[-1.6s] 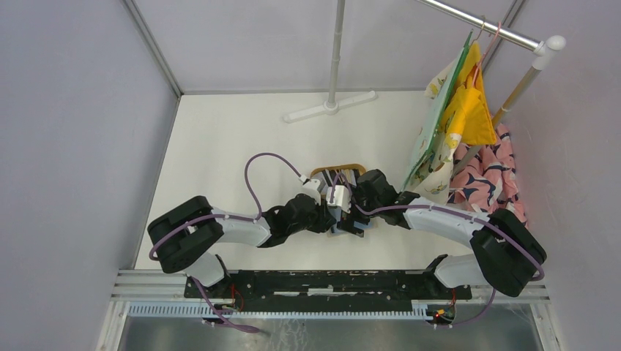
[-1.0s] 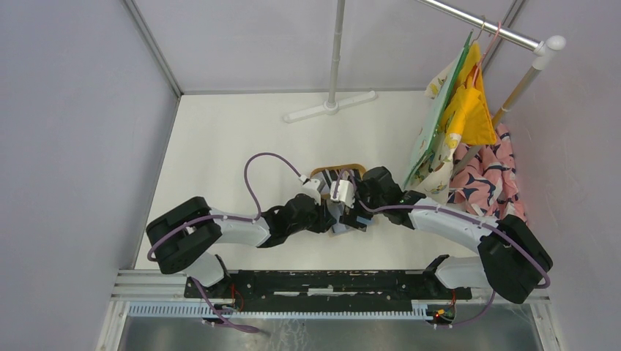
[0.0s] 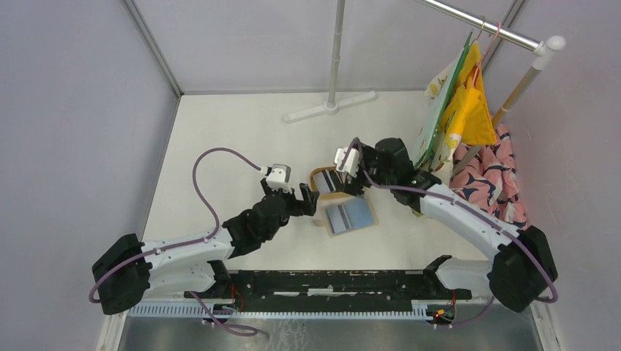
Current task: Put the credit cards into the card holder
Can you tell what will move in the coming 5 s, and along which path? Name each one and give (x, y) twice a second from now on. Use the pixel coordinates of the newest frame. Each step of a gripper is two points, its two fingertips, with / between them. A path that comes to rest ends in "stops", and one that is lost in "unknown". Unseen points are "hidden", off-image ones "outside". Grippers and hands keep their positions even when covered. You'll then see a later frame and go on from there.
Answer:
silver credit card: hidden hidden hidden (348, 180) (348, 181) (347, 181) (347, 181) (345, 181) (347, 178) (351, 173) (356, 169)
robot's left gripper: (292, 188)/(317, 192) (277, 197)/(302, 198) (278, 195)/(303, 196) (279, 194)/(304, 196) (279, 194)/(304, 196) (279, 194)/(304, 196) (279, 195)/(304, 197) (279, 195)/(304, 197) (279, 195)/(304, 197) (279, 195)/(304, 196) (284, 192)/(308, 194)
robot's right gripper: (342, 183)/(350, 155) (335, 168)/(347, 156) (339, 173)/(352, 169) (339, 174)/(352, 172) (335, 178)/(345, 178) (331, 180)/(339, 180) (327, 187)/(334, 188) (332, 180)/(338, 181) (339, 180)/(343, 181) (347, 178)/(347, 178) (361, 162)/(361, 162)

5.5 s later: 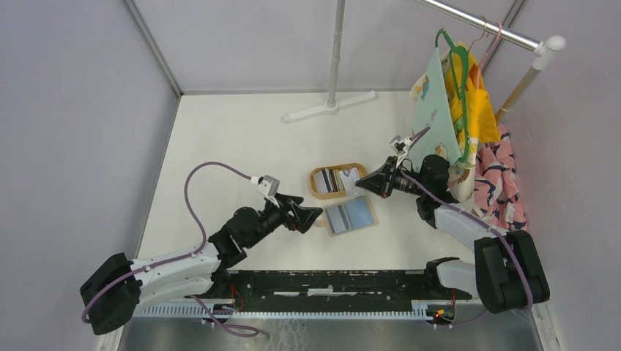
silver credit card: (351, 181) (340, 194) (334, 203) (334, 213) (335, 220) (342, 209) (357, 210) (356, 212) (356, 216) stops
robot's left gripper: (304, 198)/(321, 208) (319, 197)/(328, 207) (327, 203)/(329, 205) (328, 213)/(328, 213) (329, 220)/(329, 220) (312, 208)/(322, 214) (303, 216)/(319, 219) (312, 217)/(325, 219) (315, 217)/(324, 219) (325, 212)/(331, 214) (327, 211)/(333, 212)
robot's right gripper: (356, 182)/(356, 182) (344, 193)/(344, 193) (339, 202)/(339, 202) (339, 209)/(338, 196) (338, 216)/(337, 210) (345, 202)/(345, 202) (361, 202)/(361, 202) (360, 204)/(360, 204) (362, 208)/(362, 208) stops

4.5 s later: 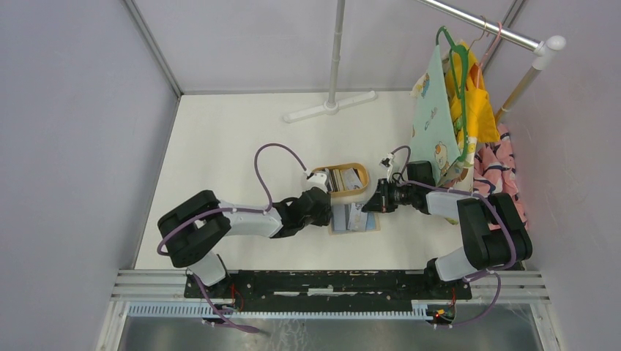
robot's left gripper: (325, 212)/(331, 214) (327, 211)/(333, 212) (327, 211)/(333, 212) (328, 211)/(334, 213) (328, 211)/(335, 213) (329, 209)/(340, 212) (366, 224)/(368, 225) (365, 221)/(367, 221) (355, 216)/(365, 220) (347, 216)/(361, 221) (324, 215)/(342, 223)

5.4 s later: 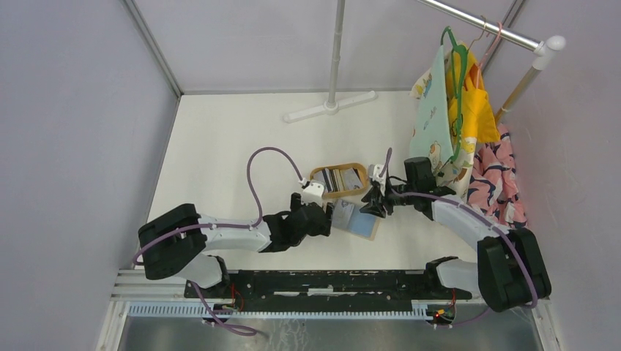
robot's left gripper: (308, 211)/(330, 217) (317, 209)/(327, 211) (323, 209)/(323, 209) (316, 214)/(316, 214) (327, 211)/(327, 211) (355, 217)/(355, 217) (365, 222)/(365, 222) (364, 222)/(371, 226) (370, 227)/(379, 234) (360, 225)/(369, 233) (329, 216)/(345, 223)
robot's right gripper: (360, 210)/(361, 200) (363, 223)/(362, 212) (364, 222)/(363, 213) (363, 226)/(362, 217) (367, 217)/(367, 211) (364, 218)/(364, 215) (366, 217)/(366, 213) (368, 203)/(369, 199) (359, 213)/(360, 211) stops

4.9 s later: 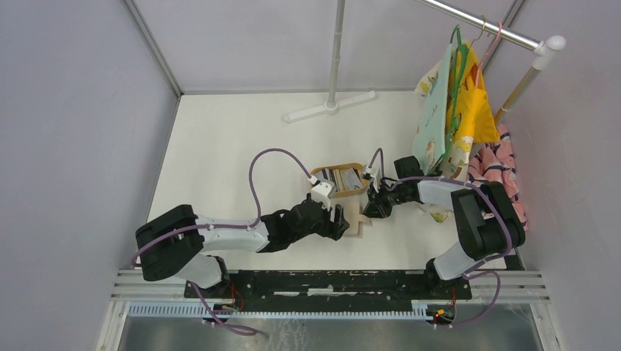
tan card holder with blue sleeves: (352, 219) (352, 219) (353, 218) (354, 217) (353, 217) (351, 218) (346, 221) hidden (334, 229) (337, 231) (339, 232)
robot's left gripper: (331, 215)/(348, 223) (326, 220)/(340, 225) (329, 219)/(343, 224) (334, 217)/(349, 220) (347, 221)/(357, 220) (351, 222)/(353, 222) (344, 225)/(346, 225) (330, 217)/(333, 219) (332, 229)/(334, 231) (333, 233)/(344, 246) (340, 246)/(357, 266)
robot's right gripper: (362, 215)/(363, 214) (365, 201)/(367, 197) (358, 221)/(358, 216) (360, 217)/(360, 212) (360, 217)/(360, 213) (359, 218)/(359, 213) (361, 218)/(361, 204) (367, 201)/(369, 186) (374, 193)/(379, 180) stops

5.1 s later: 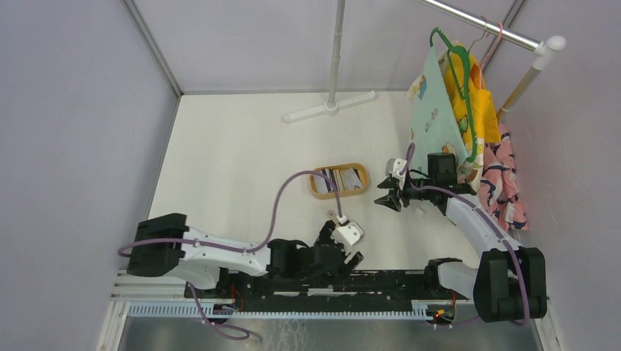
robot's left gripper: (339, 240)/(357, 260) (312, 211)/(331, 220) (316, 212)/(329, 218) (321, 214)/(330, 218) (328, 215)/(331, 217) (326, 213)/(329, 215) stops
robot's right gripper: (374, 201)/(377, 187) (359, 239)/(352, 224) (351, 248)/(343, 235) stops

